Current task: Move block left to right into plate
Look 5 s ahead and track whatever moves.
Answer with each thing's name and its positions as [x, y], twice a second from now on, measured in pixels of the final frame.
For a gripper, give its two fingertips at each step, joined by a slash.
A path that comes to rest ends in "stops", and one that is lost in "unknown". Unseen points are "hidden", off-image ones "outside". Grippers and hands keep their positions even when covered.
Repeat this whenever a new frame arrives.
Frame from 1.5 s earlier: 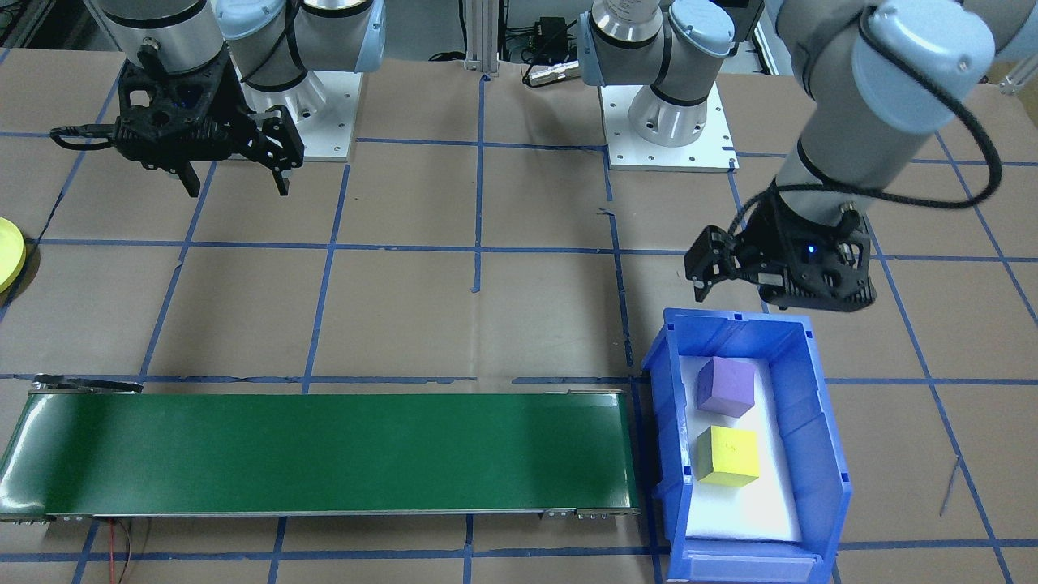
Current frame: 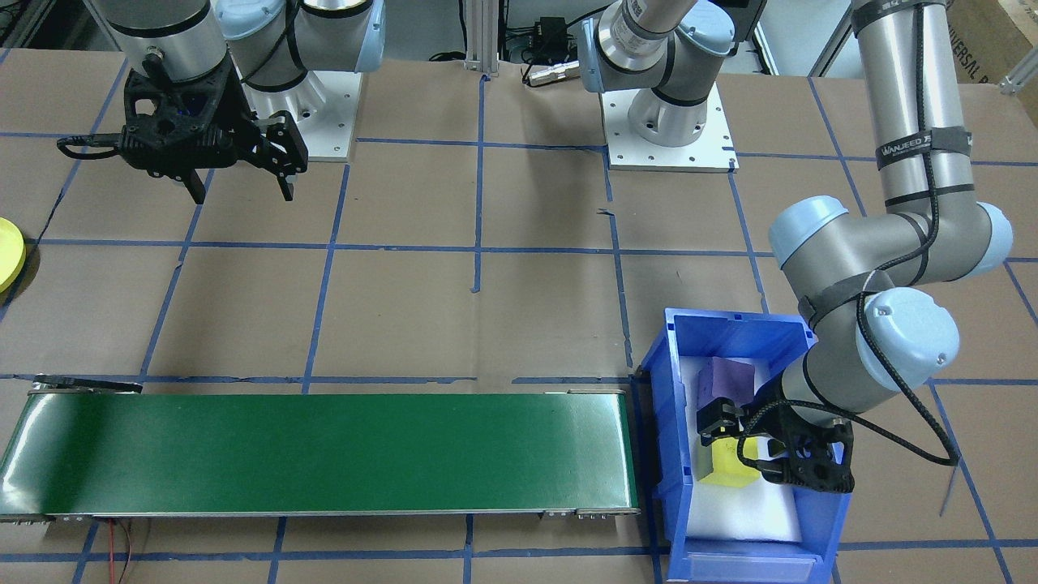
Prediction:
yellow block: [728, 456] [728, 456] [733, 457] [736, 459] [683, 453] [629, 447] [592, 444] [577, 441] [561, 436] [536, 435] [510, 434]
robot's left gripper: [769, 450]/[708, 440] [756, 462]/[701, 453] [741, 466]/[711, 461] [758, 458]/[726, 453] [772, 406]/[735, 400] [666, 415]/[629, 408] [608, 445]/[573, 439] [619, 439]/[552, 428] [629, 426]/[559, 417] [712, 404]/[638, 399] [776, 392]/[708, 382]

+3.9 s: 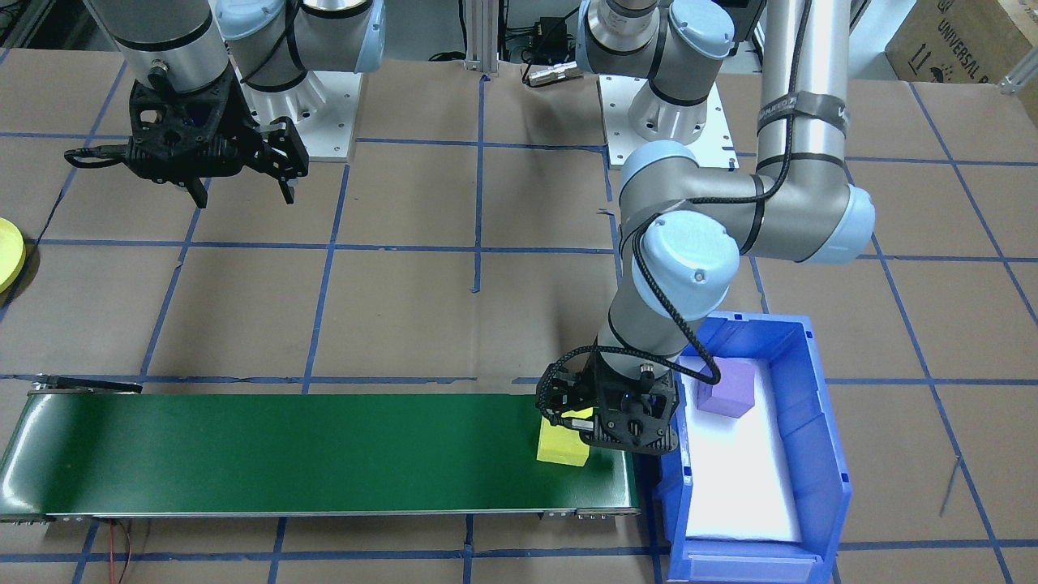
yellow block: [564, 436] [539, 435] [514, 434] [488, 433] [461, 434] [434, 434] [407, 435] [380, 436] [353, 437] [326, 439] [300, 441]
purple block: [725, 386] [725, 386] [725, 386] [725, 386] [725, 386] [725, 386] [732, 391] [747, 402] [752, 413] [692, 417] [632, 422]
robot's left gripper: [625, 430]/[556, 420] [697, 404]/[622, 399] [778, 396]/[708, 386] [760, 376]/[699, 364] [762, 387]/[701, 374] [760, 398]/[701, 383] [732, 398]/[702, 390] [736, 404]/[711, 396] [778, 418]/[744, 413] [729, 423]/[691, 418] [612, 427]/[580, 421]
robot's right gripper: [288, 197]/[208, 202] [289, 197]/[209, 202] [291, 199]/[211, 204] [310, 235]/[234, 244] [334, 324]/[262, 337] [356, 370]/[288, 381] [358, 383]/[292, 393] [357, 389]/[291, 398] [359, 394]/[292, 402] [360, 414]/[297, 422] [325, 436]/[261, 442]

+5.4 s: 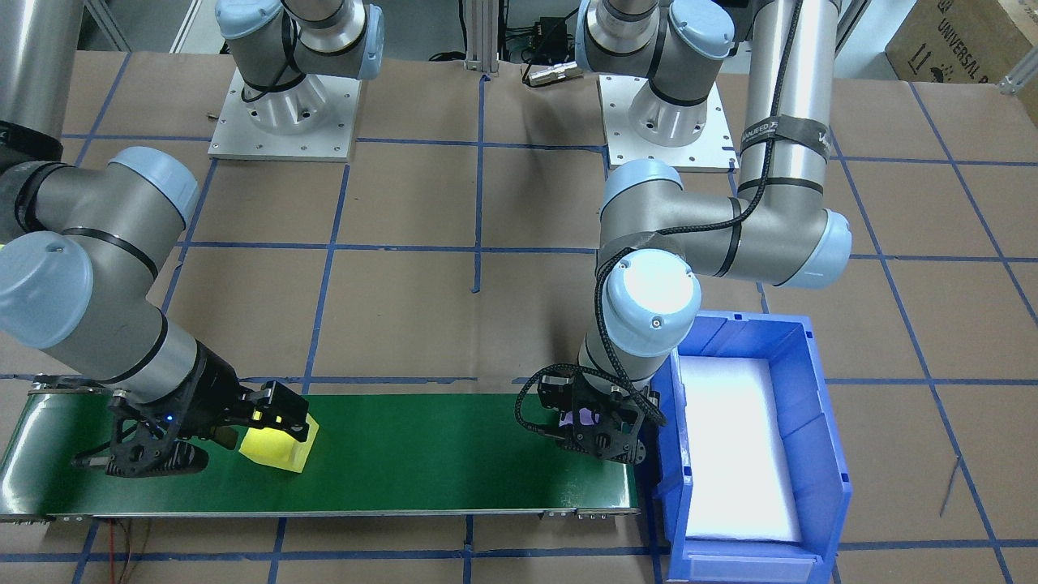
yellow block: [279, 443] [233, 442] [187, 441] hidden hidden hidden hidden hidden hidden hidden hidden
purple block: [586, 425] [585, 428] [584, 431] [559, 435] [534, 439] [508, 441] [481, 441] [455, 442] [429, 443] [401, 443] [376, 443]
robot's left gripper: [601, 424]/[566, 417] [604, 438]/[562, 429] [619, 445]/[551, 430] [630, 423]/[555, 406] [684, 292]/[600, 275] [725, 234]/[643, 223] stops
robot's right gripper: [306, 435]/[241, 442] [274, 439]/[248, 441] [205, 440]/[192, 442] [47, 388]/[29, 391] outside outside outside outside [4, 300]/outside [128, 349]/[61, 353] [275, 361]/[207, 360]

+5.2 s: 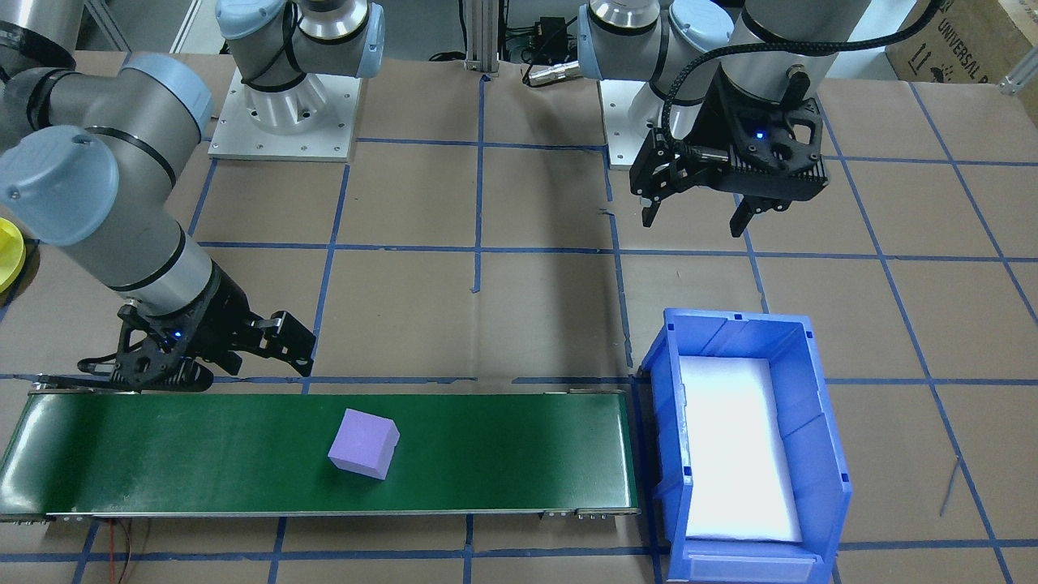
purple block: [363, 443] [334, 445] [309, 447] [268, 443] [199, 429] [130, 416] [94, 409] hidden hidden hidden hidden
robot's left gripper: [731, 231]/[649, 221] [731, 231]/[649, 221] [731, 231]/[649, 221] [738, 231]/[656, 223] [741, 230]/[659, 222] [742, 230]/[660, 222] [743, 231]/[661, 223] [742, 230]/[661, 222] [742, 229]/[661, 221] [753, 218]/[671, 214] [756, 218]/[674, 213]
robot's right gripper: [307, 370]/[240, 368] [310, 416]/[245, 410] [317, 434]/[254, 427] [320, 443]/[263, 438] [291, 454]/[264, 454] [214, 435]/[180, 440] [29, 384]/outside outside outside outside outside

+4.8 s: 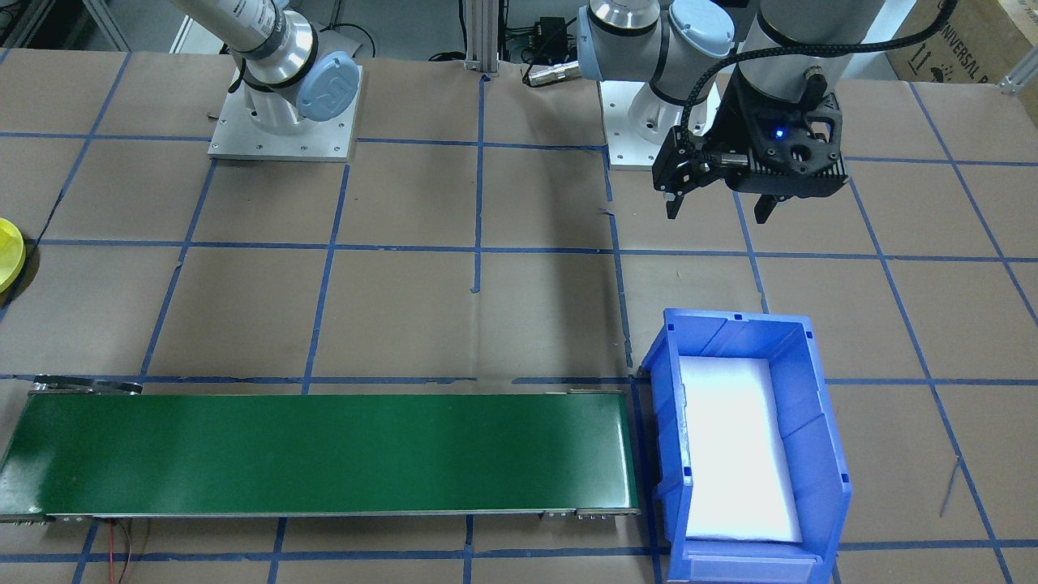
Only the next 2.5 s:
robot's right gripper: outside outside [135, 251]/[51, 249] [269, 201]/[187, 194] [332, 184]/[251, 180] [332, 188]/[252, 188]

